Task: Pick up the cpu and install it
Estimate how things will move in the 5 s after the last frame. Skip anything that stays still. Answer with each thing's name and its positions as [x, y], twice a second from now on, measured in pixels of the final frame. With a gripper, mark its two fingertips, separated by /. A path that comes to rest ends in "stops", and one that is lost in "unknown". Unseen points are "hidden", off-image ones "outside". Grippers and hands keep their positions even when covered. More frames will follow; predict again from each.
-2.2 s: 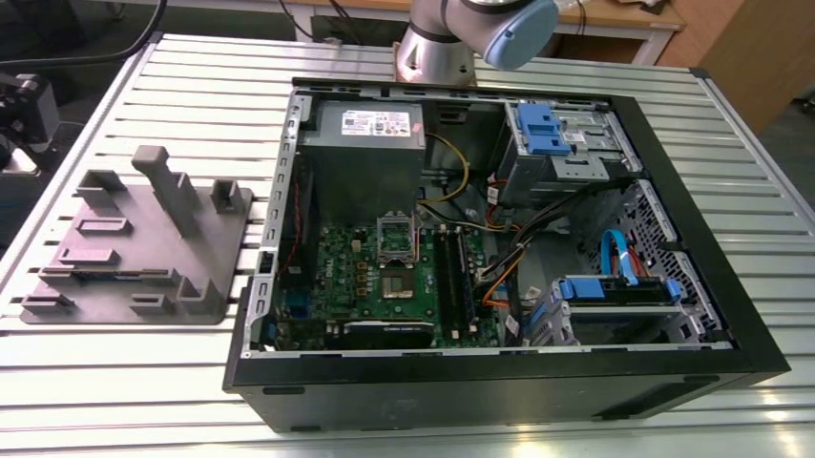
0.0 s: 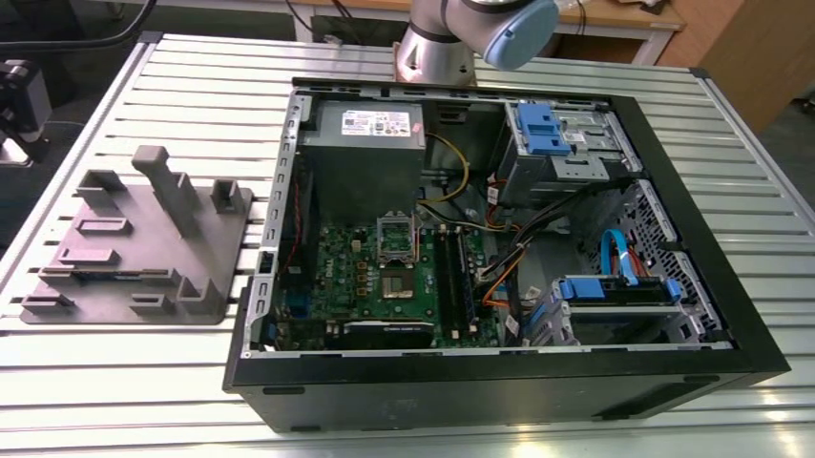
silver CPU chip: [9, 153] [5, 145] [1, 138] [1, 134] [2, 132] [4, 129] [11, 129] [19, 129] [27, 130] stops
gripper: [41, 172]/[0, 172] [33, 163]/outside [22, 151]/outside [20, 148]/outside [20, 148]/outside [28, 148]/outside [41, 148]/outside [56, 148]/[13, 147] stops

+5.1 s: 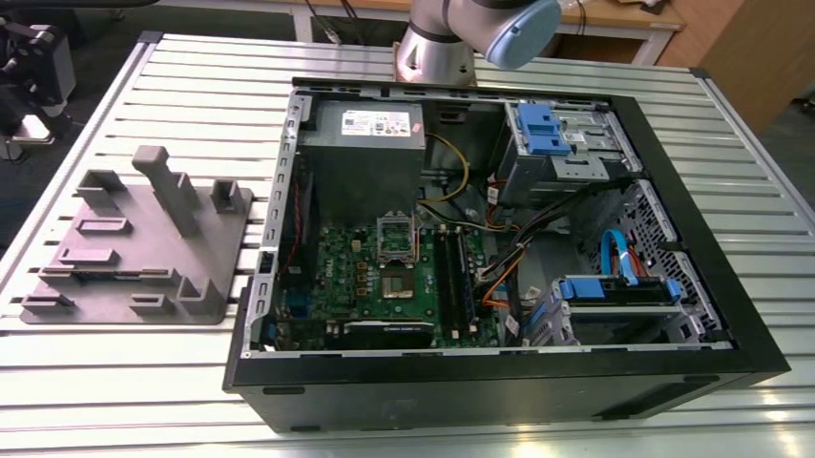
silver CPU chip: [32, 130] [38, 130] [48, 130] [59, 131] [68, 131] [76, 131] [83, 131] [87, 131] stops
gripper: [62, 149]/[19, 148] [68, 149]/[25, 148] [78, 149]/[35, 148] [89, 149]/[46, 148] [98, 149]/[55, 148] [107, 149]/[65, 148] [116, 149]/[73, 148] stops

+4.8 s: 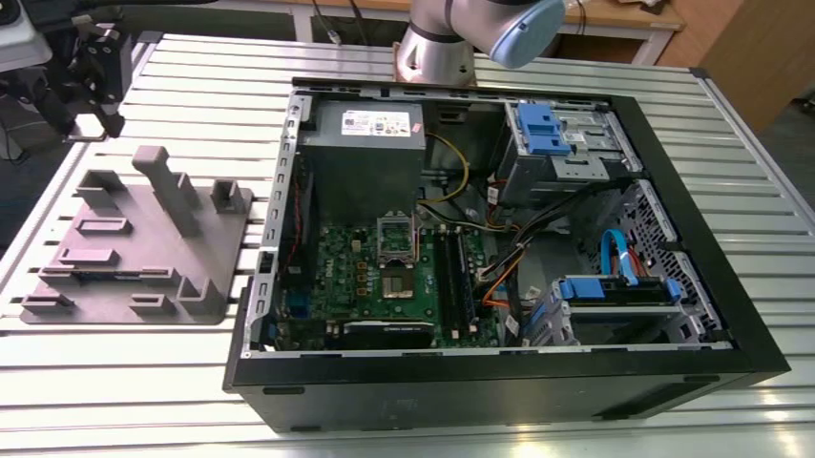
silver CPU chip: [87, 127] [91, 127] [97, 127] [109, 128] [120, 128] [131, 128] [145, 129] [163, 130] [181, 130] [198, 131] [216, 132]
gripper: [115, 146]/[71, 145] [116, 145]/[73, 145] [124, 145]/[81, 144] [133, 145]/[90, 144] [142, 145]/[100, 144] [156, 145]/[113, 144] [170, 145]/[128, 145] [187, 145]/[145, 145] [205, 146]/[163, 145] [222, 146]/[181, 146] [240, 147]/[199, 146]

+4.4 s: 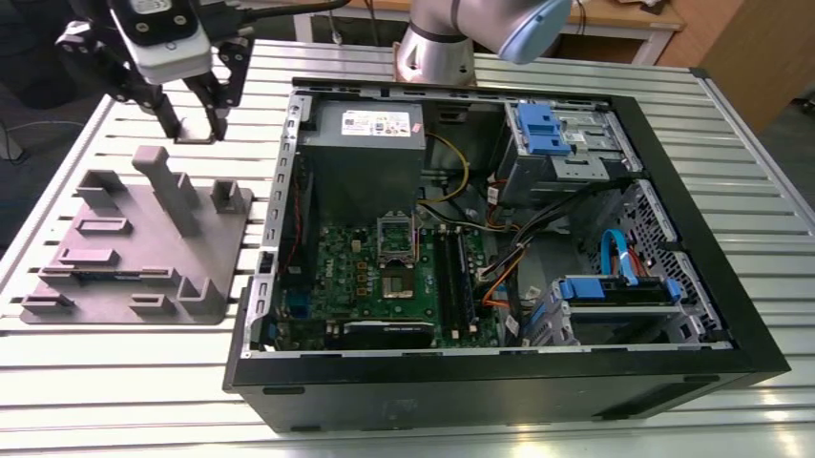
silver CPU chip: [195, 131] [213, 132] [231, 133] [248, 134] [265, 134] [283, 134] [301, 135] [318, 136] [335, 136] [353, 137] [370, 138]
gripper: [219, 146]/[177, 145] [236, 146]/[195, 146] [254, 147]/[214, 146] [271, 147]/[231, 147] [288, 148]/[248, 147] [305, 149]/[266, 148] [323, 149]/[283, 148] [340, 149]/[301, 149] [357, 150]/[318, 149] [374, 150]/[335, 149] [390, 151]/[352, 150]

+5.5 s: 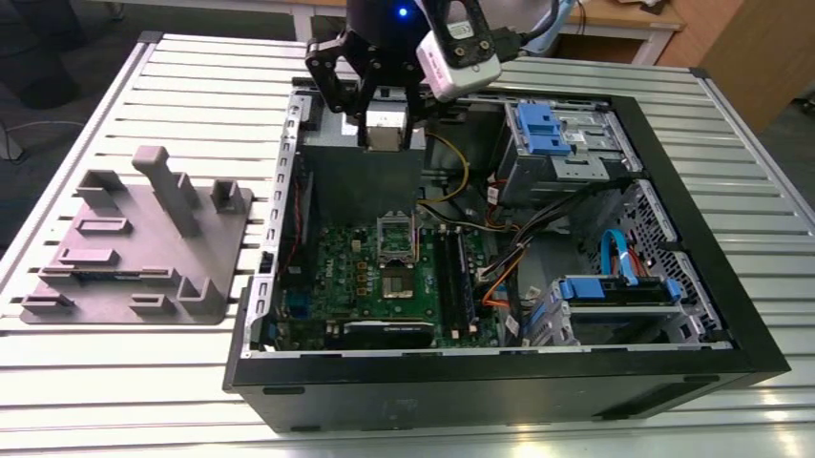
silver CPU chip: [385, 139] [385, 139] [385, 140] [385, 145] [386, 149] [386, 154] [386, 162] [387, 169] [387, 177] stops
gripper: [404, 151]/[366, 150] [405, 151]/[367, 150] [405, 151]/[367, 150] [405, 153]/[367, 152] [405, 159]/[367, 158] [405, 168]/[367, 167] [406, 175]/[368, 175] [406, 184]/[368, 183] [407, 188]/[369, 188] stops

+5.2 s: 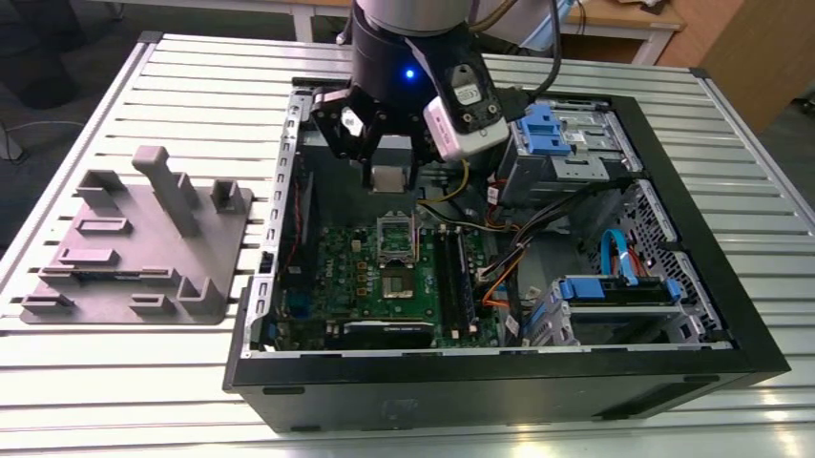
silver CPU chip: [388, 179] [389, 183] [390, 185] [392, 187] [394, 189] [396, 191] [396, 193] [396, 195] [396, 199] [396, 204] [396, 209]
gripper: [410, 191]/[372, 191] [410, 194]/[372, 193] [412, 197]/[374, 197] [414, 201]/[376, 200] [415, 202]/[377, 201] [418, 203]/[380, 202] [418, 204]/[380, 203] [418, 206]/[381, 205] [418, 210]/[381, 209] [418, 215]/[381, 213] [418, 221]/[381, 218]

